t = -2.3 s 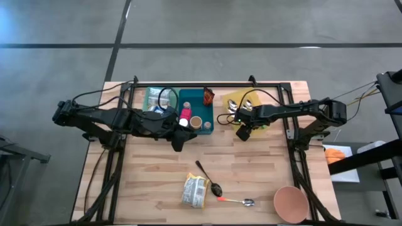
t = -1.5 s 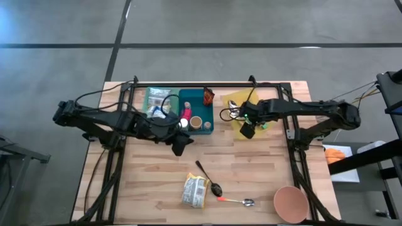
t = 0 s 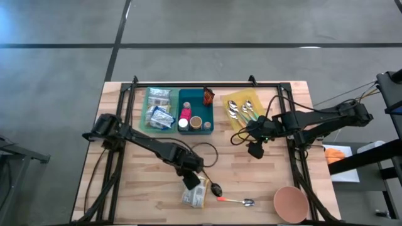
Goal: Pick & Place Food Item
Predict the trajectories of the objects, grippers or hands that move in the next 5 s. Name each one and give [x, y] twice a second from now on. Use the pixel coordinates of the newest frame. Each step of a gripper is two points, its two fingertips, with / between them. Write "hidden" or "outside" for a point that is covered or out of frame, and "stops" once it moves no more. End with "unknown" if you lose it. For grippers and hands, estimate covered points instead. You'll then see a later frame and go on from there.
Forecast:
yellow and silver snack bag: [195, 191] [195, 191] [195, 191] [195, 191] [195, 191] [196, 191] [199, 190] [193, 163] [178, 138] [165, 116] [161, 101]
robot's left gripper: [188, 176]/[191, 182] [187, 176]/[191, 179] [184, 174]/[188, 177] [184, 175]/[189, 178] [188, 175]/[193, 178] [190, 178]/[192, 180] [192, 179]/[192, 179] [194, 161]/[194, 161] [177, 130]/[177, 130] [165, 109]/[165, 109] [157, 92]/[157, 92]

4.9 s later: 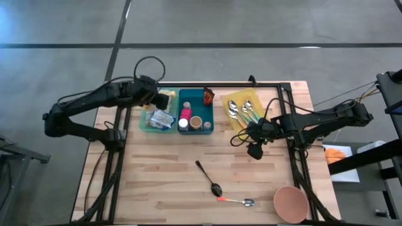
yellow and silver snack bag: [160, 100] [162, 104] [163, 106] stops
robot's left gripper: [159, 95]/[159, 95] [157, 88]/[157, 88] [159, 112]/[159, 112] [159, 114]/[161, 115] [163, 110]/[170, 114] [183, 133]/[184, 139] [196, 154]/[196, 161] [208, 166]/[206, 173] [206, 169]/[202, 177] stops
robot's right gripper: [247, 147]/[251, 137] [245, 147]/[249, 138] [245, 149]/[249, 139] [245, 149]/[248, 139] [245, 151]/[249, 142] [244, 155]/[246, 145] [240, 157]/[242, 147] stops

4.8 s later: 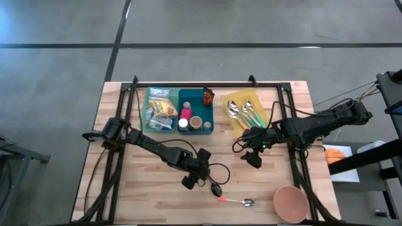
black spoon: [210, 180] [210, 180] [210, 180] [214, 173] [217, 158] [220, 144] [225, 121] [227, 117] stops
robot's left gripper: [208, 168]/[203, 177] [206, 169]/[204, 173] [205, 170]/[203, 173] [204, 171]/[204, 171] [205, 166]/[205, 166] [211, 151]/[211, 151] [221, 130]/[221, 130] [224, 127]/[224, 127] stops
robot's right gripper: [241, 159]/[243, 149] [241, 159]/[243, 149] [241, 159]/[243, 149] [241, 159]/[243, 149] [236, 156]/[239, 147] [243, 132]/[246, 124] [238, 126]/[242, 119] [230, 122]/[233, 115] [228, 120]/[232, 112] [223, 120]/[225, 114] [224, 120]/[224, 119]

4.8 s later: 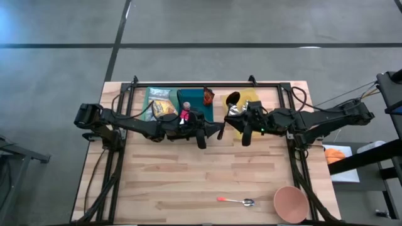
black spoon: [227, 114] [227, 116] [226, 117] [230, 114] [246, 107] [251, 107] [246, 110] stops
robot's left gripper: [225, 125]/[225, 125] [225, 125]/[225, 126] [225, 125]/[225, 126] [224, 123]/[225, 128] [212, 125]/[214, 131] [206, 124]/[208, 130] stops
robot's right gripper: [224, 119]/[224, 117] [224, 120]/[224, 120] [223, 122]/[223, 122] [224, 121]/[224, 121] [242, 108]/[242, 108] [248, 108]/[248, 108] [246, 117]/[246, 117] [243, 117]/[243, 117] [243, 118]/[243, 118] [244, 117]/[244, 117] [242, 119]/[247, 115]

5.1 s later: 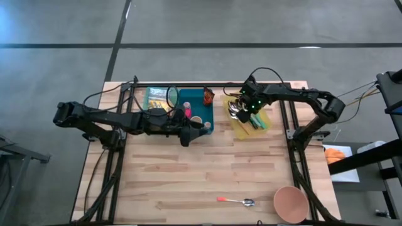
metal spoon with coral handle: [236, 201] [236, 201] [236, 201] [236, 201] [236, 201] [236, 201] [236, 201] [236, 201] [240, 191] [246, 172] [242, 156]
robot's left gripper: [204, 126]/[207, 132] [203, 129]/[206, 135] [202, 130]/[205, 137] [197, 137]/[200, 145] [193, 140]/[196, 148] stops
robot's right gripper: [242, 118]/[248, 114] [244, 133]/[247, 125] [251, 170]/[250, 162] [244, 196]/[242, 188] [236, 208]/[234, 200] [239, 206]/[238, 198] [241, 204]/[240, 196] [240, 199]/[240, 198] [243, 197]/[243, 197] [252, 179]/[252, 178] [247, 156]/[247, 156]

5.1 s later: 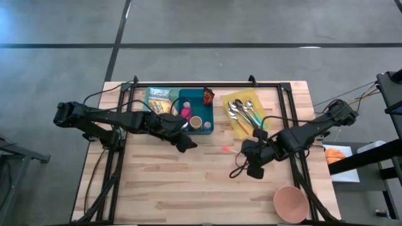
metal spoon with coral handle: [241, 153] [233, 150] [230, 153] [227, 155] [226, 158] [224, 161] [225, 163] [226, 158] [229, 138] [231, 119] [233, 104]
robot's left gripper: [192, 141]/[197, 147] [201, 147]/[206, 149] [207, 152]/[210, 155] [205, 155]/[208, 156] [210, 161]/[213, 161] [209, 166]/[210, 166] [208, 167]/[208, 168] [210, 166]/[210, 166] [220, 151]/[220, 151] [226, 125]/[226, 125] [227, 122]/[227, 122]
robot's right gripper: [246, 155]/[246, 155] [238, 151]/[238, 151] [234, 158]/[234, 158] [228, 156]/[228, 156] [228, 158]/[228, 158] [226, 160]/[226, 160] [226, 161]/[226, 161] [221, 152]/[221, 152] [219, 138]/[221, 130] [237, 116]/[243, 110] [235, 111]/[242, 107]

